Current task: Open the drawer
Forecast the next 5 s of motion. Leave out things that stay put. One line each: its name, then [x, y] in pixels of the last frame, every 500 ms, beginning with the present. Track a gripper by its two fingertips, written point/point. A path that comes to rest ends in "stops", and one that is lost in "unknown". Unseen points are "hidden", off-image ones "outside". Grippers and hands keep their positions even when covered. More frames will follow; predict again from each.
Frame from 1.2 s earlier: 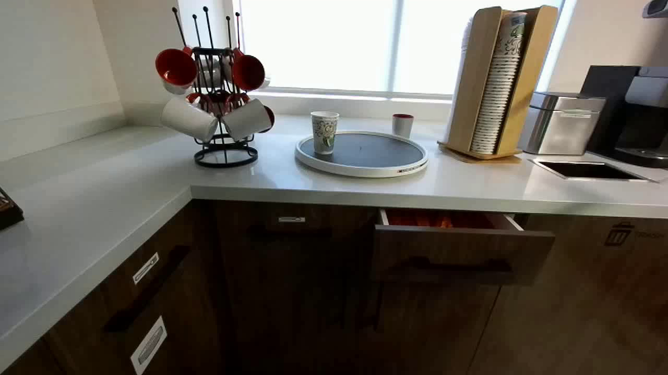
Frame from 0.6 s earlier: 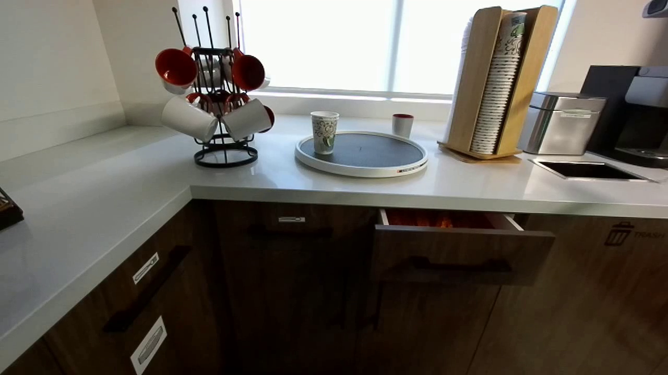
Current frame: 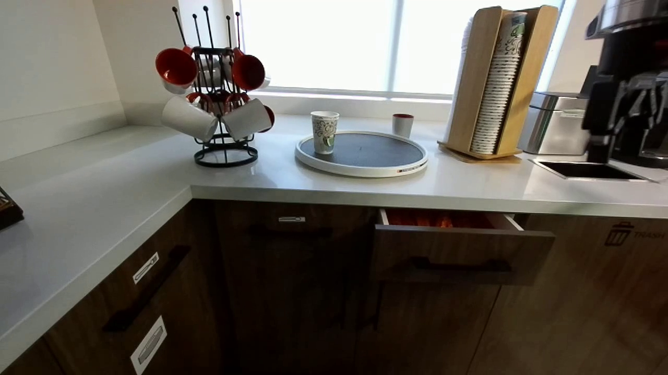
dark wooden drawer: [459, 248] [459, 248] [459, 248] [459, 248] [459, 248] [459, 248] [459, 248] [465, 255] [474, 267] [483, 279] [487, 284]
gripper: [627, 156]/[597, 164] [517, 183]/[475, 185] [487, 189]/[447, 188] [473, 194]/[437, 193] [450, 211]/[433, 211] [439, 219]/[439, 219] [440, 230]/[440, 230] [445, 239]/[445, 239] [456, 259]/[456, 259] [468, 277]/[468, 278] [472, 278]/[472, 278]

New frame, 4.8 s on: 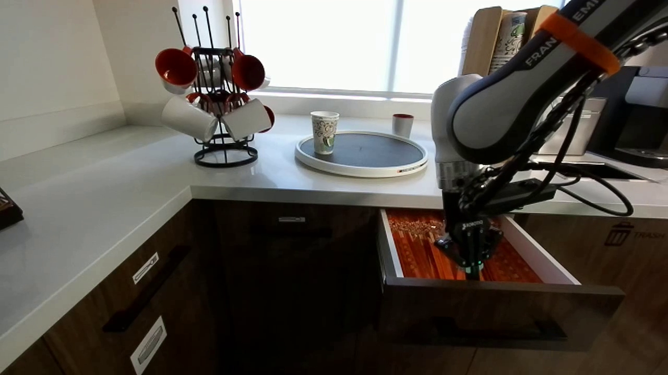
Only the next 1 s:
gripper: [474, 283]/[473, 283] [468, 250]/[465, 251] [485, 196]/[459, 197]

